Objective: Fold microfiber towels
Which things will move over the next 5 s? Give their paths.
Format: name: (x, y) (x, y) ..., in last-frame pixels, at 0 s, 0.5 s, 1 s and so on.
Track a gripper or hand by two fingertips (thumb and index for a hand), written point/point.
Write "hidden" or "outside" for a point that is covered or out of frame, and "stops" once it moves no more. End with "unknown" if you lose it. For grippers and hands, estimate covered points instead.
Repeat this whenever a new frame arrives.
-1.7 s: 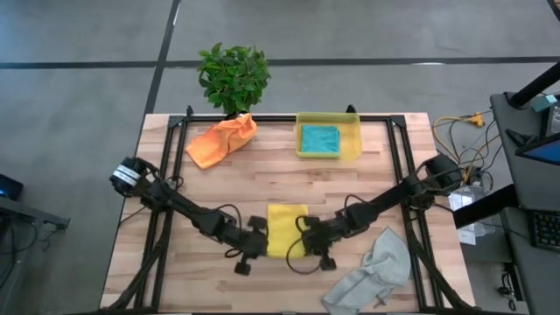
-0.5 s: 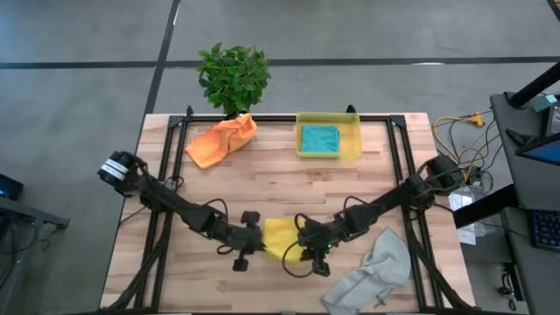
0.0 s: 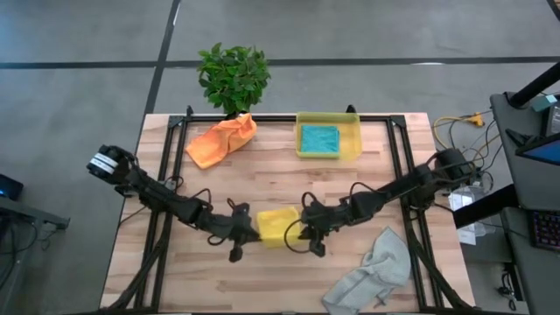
yellow microfiber towel: (280, 227) (277, 221) (274, 215) (270, 209) (270, 209) (269, 207) (269, 204) (272, 201) (274, 198) stops
robot's left gripper: (262, 240)/(262, 240) (260, 213)/(260, 213) (257, 210)/(257, 210) (256, 212)/(256, 212) (260, 214)/(260, 214) (254, 209)/(254, 209) (250, 199)/(250, 199) (252, 193)/(252, 193) (257, 193)/(257, 193) (260, 187)/(260, 187) (260, 184)/(260, 184)
robot's right gripper: (300, 238)/(300, 238) (295, 220)/(295, 220) (290, 211)/(290, 209) (288, 199)/(288, 198) (282, 205)/(282, 205) (283, 209)/(283, 209) (284, 211)/(284, 211) (284, 208)/(284, 208) (293, 187)/(293, 187) (287, 191)/(287, 191) (282, 192)/(282, 192)

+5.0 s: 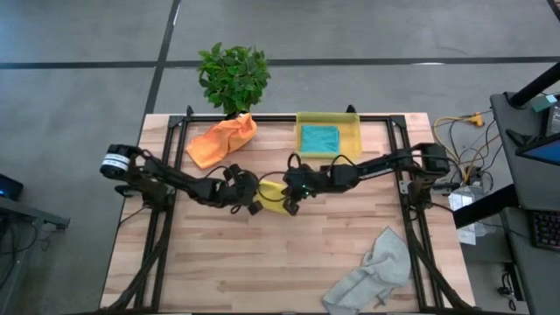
yellow microfiber towel: (274, 197) (274, 196) (275, 195) (276, 195) (276, 195) (276, 195) (276, 194) (277, 195) (282, 197) (293, 200) (295, 201)
robot's left gripper: (260, 184)/(260, 184) (258, 185)/(259, 186) (258, 178)/(262, 186) (275, 190)/(276, 199) (274, 190)/(275, 198) (266, 191)/(267, 199) (261, 178)/(263, 186) (255, 172)/(258, 179) (256, 190)/(259, 195) (277, 223)/(278, 227) (273, 198)/(274, 203)
robot's right gripper: (282, 192)/(282, 192) (286, 190)/(286, 190) (282, 195)/(282, 195) (277, 200)/(277, 191) (280, 200)/(281, 189) (284, 201)/(285, 189) (288, 208)/(289, 197) (291, 206)/(295, 198) (290, 219)/(295, 215) (307, 226)/(313, 227) (317, 209)/(323, 212)

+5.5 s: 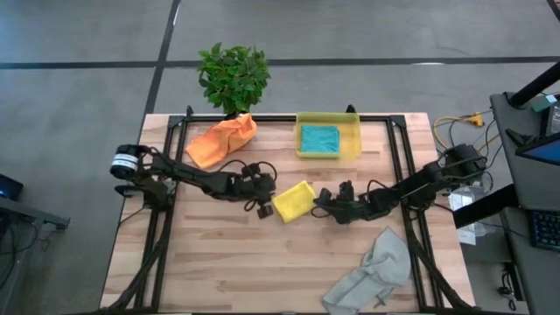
yellow microfiber towel: (295, 201) (297, 201) (297, 200) (297, 200) (297, 199) (297, 199) (297, 198) (298, 196) (300, 194) (310, 176) (318, 152)
robot's left gripper: (273, 188)/(275, 192) (280, 205)/(280, 207) (279, 209)/(280, 209) (279, 209)/(279, 209) (279, 209)/(279, 209) (279, 209)/(279, 210) (284, 196)/(284, 197) (283, 180)/(286, 187) (278, 177)/(282, 185) (270, 167)/(273, 175) (271, 172)/(275, 179)
robot's right gripper: (313, 201)/(320, 206) (311, 202)/(317, 207) (311, 205)/(318, 211) (310, 198)/(316, 204) (308, 190)/(315, 197) (307, 193)/(311, 196) (308, 195)/(308, 195) (304, 196)/(304, 196) (305, 189)/(305, 188) (318, 169)/(318, 169) (324, 144)/(324, 144)

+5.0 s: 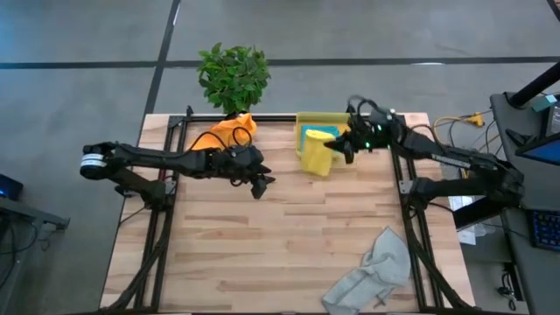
yellow microfiber towel: (318, 152) (299, 144) (293, 136) (300, 136) (308, 136) (311, 136) stops
robot's right gripper: (324, 144)/(324, 144) (304, 133)/(304, 133) (296, 126)/(296, 126) (308, 124)/(309, 124) (314, 126)/(314, 126) (315, 129)/(315, 128) (315, 127)/(318, 122) (316, 123)/(320, 117) (314, 142)/(314, 141) (311, 139)/(311, 139) (309, 121)/(309, 121)

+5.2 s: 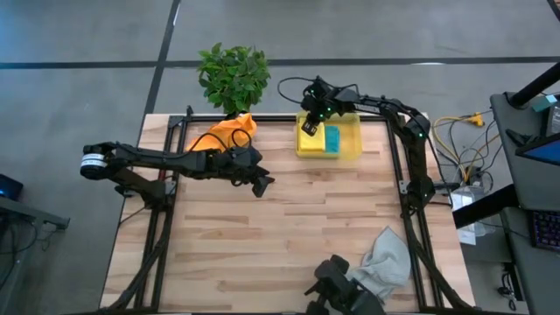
gray microfiber towel: (372, 276) (372, 276) (372, 276) (372, 276) (372, 276) (372, 276) (372, 276) (369, 275) (365, 275) (358, 270) (349, 258)
human hand: outside outside outside outside outside (36, 107)/(32, 106) (25, 67)/(27, 81) outside outside outside outside
robot's left gripper: (269, 173)/(274, 179) (269, 173)/(274, 180) (274, 181)/(276, 189) (272, 198)/(273, 208) (280, 192)/(281, 201) (279, 193)/(281, 202) (279, 193)/(281, 202) (279, 193)/(281, 202) (279, 194)/(281, 202) (290, 195)/(291, 203) (322, 211)/(323, 217)
robot's right gripper: (307, 120)/(307, 120) (320, 119)/(320, 119) (343, 173)/(343, 173) (362, 214)/(362, 214) (386, 227)/(385, 220) (386, 225)/(386, 216) (390, 237)/(390, 228) (388, 237)/(388, 229) (376, 236)/(376, 236) (361, 216)/(361, 216) (343, 205)/(343, 205)

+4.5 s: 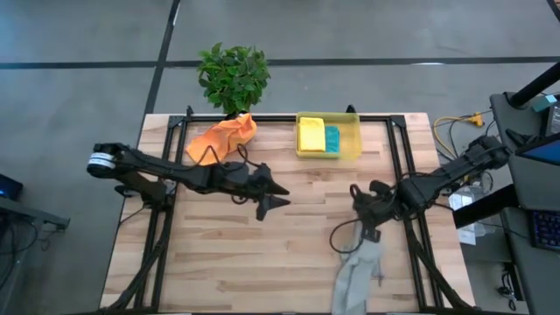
gray microfiber towel: (358, 270) (349, 258) (347, 255) (347, 254) (338, 238) (329, 221) (323, 214) (320, 212) (313, 211) stops
robot's left gripper: (290, 195)/(291, 203) (322, 211)/(323, 217) (336, 210)/(337, 217) (337, 204)/(339, 211) (338, 204)/(340, 211) (337, 210)/(338, 218) (326, 232)/(322, 238) (313, 216)/(311, 221) (303, 197)/(303, 197) (286, 211)/(286, 211) (291, 225)/(289, 229)
robot's right gripper: (361, 216)/(361, 216) (343, 205)/(343, 205) (341, 203)/(341, 203) (341, 202)/(341, 202) (335, 189)/(335, 189) (333, 169)/(333, 169) (341, 162)/(341, 162) (348, 162)/(348, 162) (344, 182)/(344, 182) (345, 178)/(345, 178) (346, 175)/(346, 175)

